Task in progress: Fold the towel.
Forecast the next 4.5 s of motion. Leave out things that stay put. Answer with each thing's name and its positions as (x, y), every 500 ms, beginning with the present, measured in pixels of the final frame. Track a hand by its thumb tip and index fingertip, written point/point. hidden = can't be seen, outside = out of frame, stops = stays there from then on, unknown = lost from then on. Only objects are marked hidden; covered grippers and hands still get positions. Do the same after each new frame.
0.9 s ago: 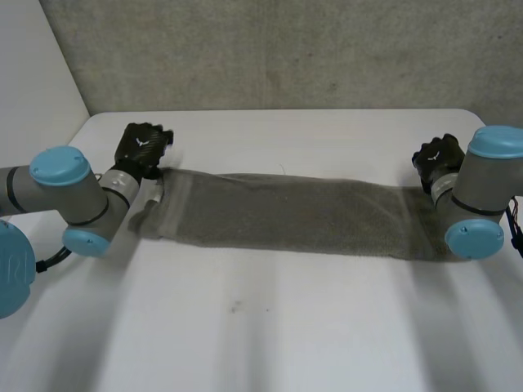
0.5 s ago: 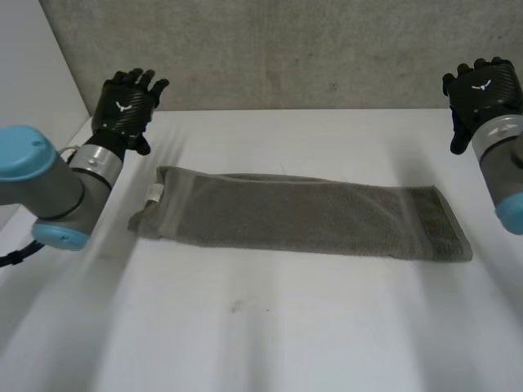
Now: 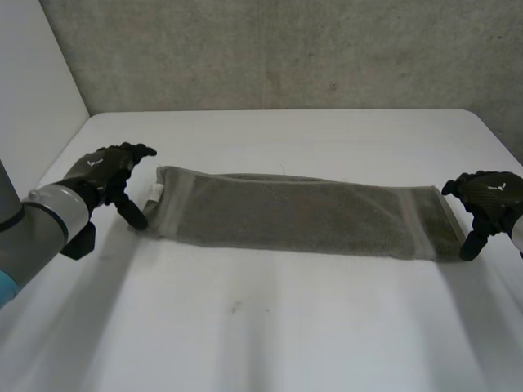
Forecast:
gray towel: (302, 216) (302, 216) (381, 227) (341, 227) (301, 227) (296, 225) (291, 223) (289, 226) (287, 230) (285, 233)
left robot hand: (142, 225)/(154, 153) (145, 237)/(155, 163) (145, 237)/(155, 163) (149, 238)/(159, 165) (152, 240)/(163, 166) (169, 203)/(177, 121) (187, 166)/(191, 75) (204, 185)/(211, 101) (220, 219)/(232, 144) (234, 246)/(249, 178)
right robot hand: (465, 256)/(444, 192) (450, 256)/(441, 234) outside outside (282, 218)/(240, 154) (269, 233)/(241, 189) (256, 247)/(241, 223) (273, 244)/(256, 211) (297, 237)/(274, 188) (316, 232)/(289, 169)

